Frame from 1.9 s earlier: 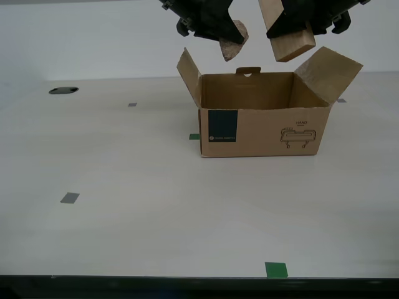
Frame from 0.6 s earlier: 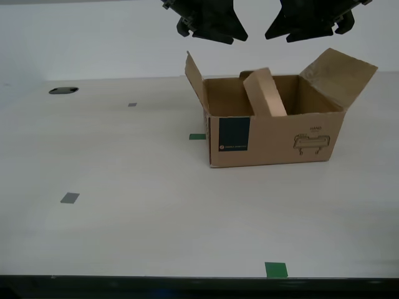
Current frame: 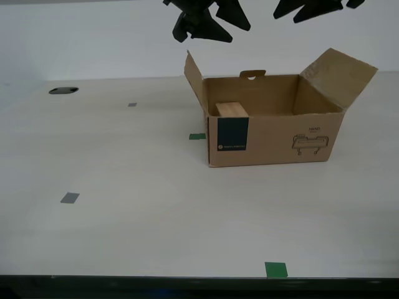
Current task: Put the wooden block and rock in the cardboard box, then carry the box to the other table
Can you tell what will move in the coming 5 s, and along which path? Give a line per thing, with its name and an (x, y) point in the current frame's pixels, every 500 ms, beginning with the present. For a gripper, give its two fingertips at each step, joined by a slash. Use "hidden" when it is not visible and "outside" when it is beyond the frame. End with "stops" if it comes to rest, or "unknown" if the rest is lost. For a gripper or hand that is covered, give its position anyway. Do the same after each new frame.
left gripper: (231, 40)/(249, 29) (223, 3)/(245, 1) outside outside outside outside (155, 3)/(180, 0) (156, 12)/(182, 2) (161, 32)/(189, 18) (169, 57)/(201, 41) (171, 55)/(204, 38)
right gripper: (274, 17)/(294, 21) outside outside outside outside outside outside outside outside outside (348, 33)/(385, 40)

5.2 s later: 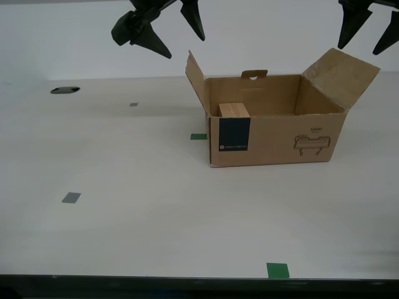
left gripper: (170, 57)/(204, 40) (169, 68)/(202, 51) (175, 65)/(208, 47) (190, 90)/(220, 68) (188, 98)/(218, 80) (191, 96)/(222, 79) (191, 96)/(222, 79) (196, 93)/(216, 82) (201, 90)/(207, 86) stops
right gripper: (339, 48)/(374, 54) (317, 68)/(351, 76) (312, 75)/(346, 82) (311, 75)/(345, 82) (309, 75)/(343, 80) (309, 77)/(343, 83) (309, 80)/(342, 86) (312, 83)/(333, 87) (316, 85)/(323, 87) (315, 85)/(319, 87) (315, 85)/(319, 87)

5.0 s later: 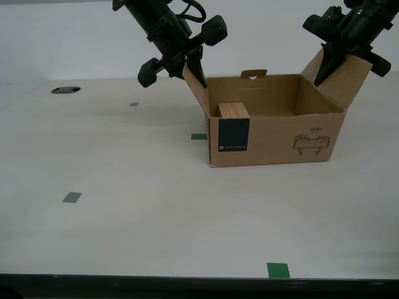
open cardboard box: (274, 115) (277, 114) (284, 91) (294, 88) (299, 91) (297, 88) (297, 86) (293, 81) (293, 80) (295, 82) (296, 83)
wooden block: (236, 120) (238, 120) (243, 103) (238, 104) (235, 113) (233, 110) (232, 108) (234, 99) stops
left gripper: (203, 89)/(206, 87) (206, 89)/(209, 87) (203, 74)/(207, 72) (207, 62)/(210, 60) (207, 61)/(211, 58) (205, 57)/(209, 55) (204, 57)/(208, 54) (210, 46)/(213, 43) (213, 42)/(216, 39) stops
right gripper: (315, 85)/(319, 87) (316, 84)/(320, 86) (325, 50)/(329, 52) (347, 46)/(350, 48) (359, 48)/(363, 50) (361, 45)/(365, 48) (361, 44)/(364, 46) (361, 42)/(365, 45) (362, 43)/(366, 45) (364, 45)/(368, 47) (365, 47)/(369, 49)

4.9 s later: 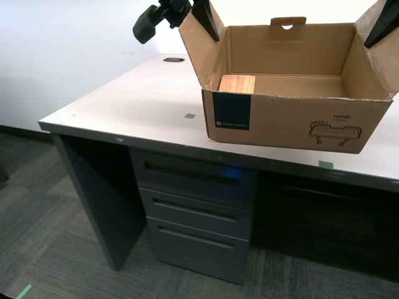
wooden block: (236, 98) (236, 98) (237, 100) (239, 103) (239, 106) (241, 102) stops
left gripper: (214, 43)/(218, 40) (214, 43)/(218, 40) (215, 44)/(219, 41) (217, 46)/(221, 44) (213, 52)/(217, 49) (216, 49)/(220, 46) (218, 47)/(222, 44) (217, 47)/(221, 45) (217, 47)/(220, 44) (218, 45)/(221, 42) (218, 43)/(222, 41)

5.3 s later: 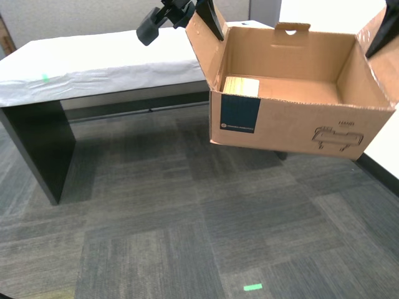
open cardboard box: (294, 89) (294, 92) (294, 95) (294, 98) (292, 99) stops
wooden block: (239, 100) (239, 107) (239, 114) (239, 121) (238, 121) stops
left gripper: (219, 42)/(223, 40) (213, 51)/(217, 49) (208, 60)/(211, 58) (202, 69)/(206, 66) (199, 69)/(203, 66) stops

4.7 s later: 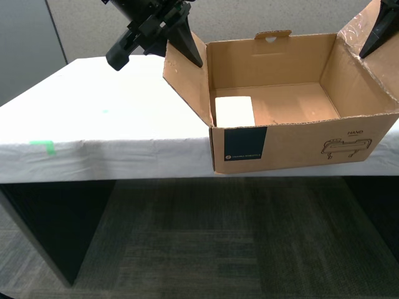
open cardboard box: (291, 98) (289, 98) (289, 98) (272, 101) (251, 97) (238, 95) (233, 90) (218, 91) (218, 92) (219, 94) (220, 100)
wooden block: (236, 121) (234, 121) (234, 122) (217, 125) (200, 122) (196, 119) (195, 109) (182, 107) (184, 108) (185, 109) (185, 114)
left gripper: (198, 69)/(201, 67) (196, 69)/(200, 67) (195, 70)/(198, 68) (173, 72)/(177, 69) (156, 69)/(159, 66) (153, 76)/(157, 73) (167, 68)/(170, 66) (153, 68)/(156, 66) (155, 69)/(158, 67) (156, 70)/(160, 68) (151, 70)/(161, 67)
right gripper: (360, 57)/(364, 59) (360, 57)/(363, 59) (359, 57)/(363, 59) (345, 58)/(348, 61) (324, 53)/(328, 56) (299, 52)/(303, 55) (280, 56)/(284, 58) (268, 64)/(272, 66) (267, 65)/(270, 67) (266, 65)/(271, 67) (266, 63)/(278, 66)

